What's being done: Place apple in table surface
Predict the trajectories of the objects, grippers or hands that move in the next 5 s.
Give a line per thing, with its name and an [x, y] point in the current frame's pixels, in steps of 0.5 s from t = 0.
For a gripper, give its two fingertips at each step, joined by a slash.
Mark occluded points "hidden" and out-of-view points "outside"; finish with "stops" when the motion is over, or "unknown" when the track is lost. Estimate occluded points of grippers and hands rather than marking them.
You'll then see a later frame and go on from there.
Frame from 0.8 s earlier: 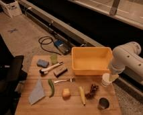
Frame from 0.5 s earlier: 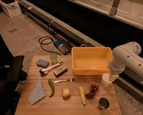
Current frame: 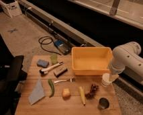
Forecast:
robot's right gripper: [111, 82]/[108, 69] [111, 82]/[108, 69] [111, 82]/[108, 69] [110, 83]/[107, 69] [98, 86]/[92, 74] [88, 90]/[81, 78] [88, 90]/[80, 78] [81, 90]/[73, 79] [69, 92]/[61, 82] [70, 92]/[62, 82] [71, 96]/[64, 85]

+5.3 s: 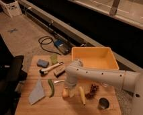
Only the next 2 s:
yellow-red apple: [66, 93] [66, 93] [68, 92] [71, 89] [74, 87]
robot's right gripper: [71, 97]/[64, 87] [70, 98]/[63, 88] [68, 95]/[66, 91] [71, 90]/[70, 89] [76, 89]/[73, 85]

